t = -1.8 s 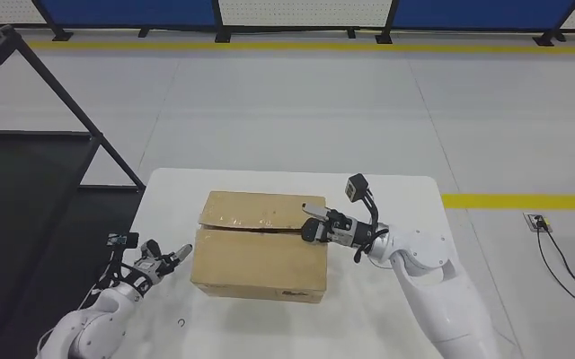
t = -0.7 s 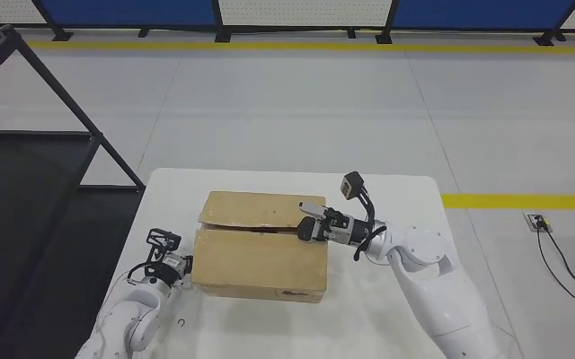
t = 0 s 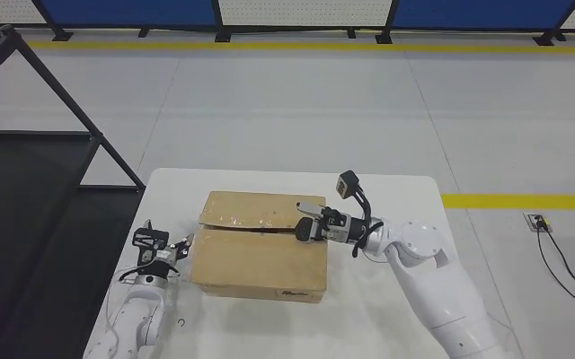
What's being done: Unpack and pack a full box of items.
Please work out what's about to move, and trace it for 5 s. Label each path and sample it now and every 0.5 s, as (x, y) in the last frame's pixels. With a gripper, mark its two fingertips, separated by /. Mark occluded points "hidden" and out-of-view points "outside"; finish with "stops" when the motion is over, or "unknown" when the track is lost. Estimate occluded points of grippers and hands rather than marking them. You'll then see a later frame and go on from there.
clear tape strip: (188, 233) (189, 232) (189, 232) (188, 232) (187, 233) (187, 233) (187, 233) (187, 233) (187, 232) (185, 224) (182, 220)
robot's left gripper: (144, 221)/(197, 230) (158, 222)/(210, 235) (150, 225)/(201, 234) (131, 238)/(185, 246) (160, 238)/(209, 255) (148, 233)/(200, 243) (129, 223)/(185, 225) (149, 235)/(199, 247) (156, 230)/(206, 244) (139, 217)/(192, 222) (118, 215)/(174, 207)

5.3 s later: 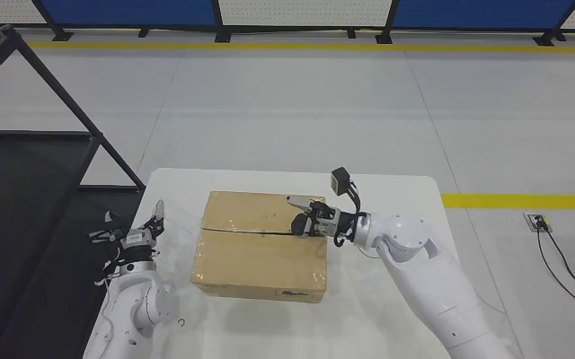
clear tape strip: (180, 218) (175, 216) (172, 213) (176, 209) (191, 204) (207, 203) (222, 205) (236, 214) (243, 217) stops
robot's left gripper: (108, 214)/(164, 202) (97, 215)/(156, 200) (88, 213)/(150, 198) (96, 202)/(163, 193) (136, 191)/(203, 193) (167, 188)/(233, 200) (190, 187)/(252, 205) (205, 190)/(265, 211) (193, 185)/(257, 204) (169, 196)/(204, 212) (178, 192)/(205, 198)
robot's right gripper: (289, 197)/(294, 225) (286, 198)/(292, 225) (285, 200)/(291, 228) (288, 202)/(294, 228) (291, 210)/(299, 236) (292, 212)/(299, 238) (294, 212)/(300, 238) (297, 207)/(302, 233) (300, 207)/(304, 233) stops

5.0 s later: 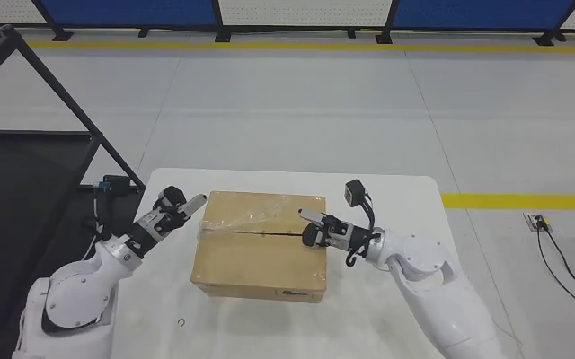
clear tape strip: (243, 217) (243, 217) (243, 218) (244, 223) (244, 227) stops
robot's left gripper: (178, 192)/(205, 198) (214, 190)/(232, 188) (240, 205)/(260, 205) (257, 211)/(276, 219) (268, 222)/(288, 235) (275, 221)/(296, 234) (255, 216)/(270, 220) (227, 229)/(230, 215) (217, 223)/(214, 204) (219, 229)/(216, 208) (220, 229)/(215, 207)
robot's right gripper: (301, 211)/(305, 234) (304, 208)/(307, 233) (307, 207)/(308, 232) (311, 205)/(311, 232) (312, 204)/(311, 231) (311, 207)/(310, 234) (313, 198)/(310, 228) (308, 196)/(307, 228) (308, 199)/(306, 230) (307, 191)/(304, 221) (279, 201)/(284, 230)

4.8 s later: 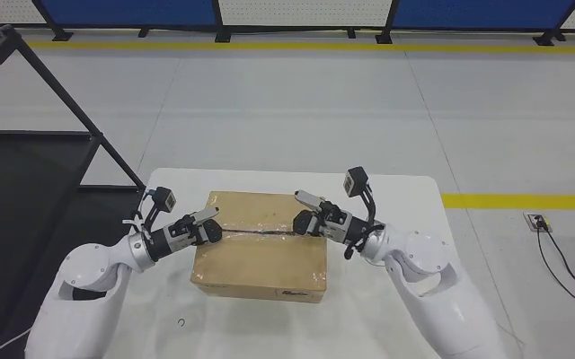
robot's left gripper: (219, 229)/(215, 207) (222, 229)/(218, 208) (206, 222)/(195, 201) (206, 220)/(194, 199) (210, 221)/(204, 199) (212, 224)/(206, 201) (213, 222)/(206, 198) (208, 223)/(199, 198) (204, 223)/(194, 198) (205, 219)/(193, 195) (179, 212)/(157, 189)
robot's right gripper: (298, 192)/(296, 221) (266, 206)/(279, 234) (256, 203)/(270, 232) (268, 200)/(283, 232) (273, 203)/(286, 234) (256, 218)/(258, 221) (255, 220)/(255, 220) (232, 223)/(233, 223) (233, 228)/(233, 228) (251, 229)/(251, 230) (277, 229)/(277, 230)

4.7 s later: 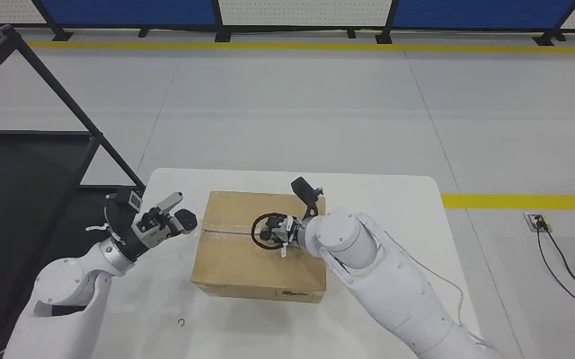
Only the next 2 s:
robot's left gripper: (193, 217)/(178, 193) (170, 211)/(145, 189) (165, 212)/(138, 190) (159, 213)/(130, 193) (159, 213)/(130, 196)
robot's right gripper: (261, 226)/(261, 226) (289, 229)/(290, 229) (310, 228)/(311, 229) (338, 214)/(338, 214) (359, 197)/(352, 229)

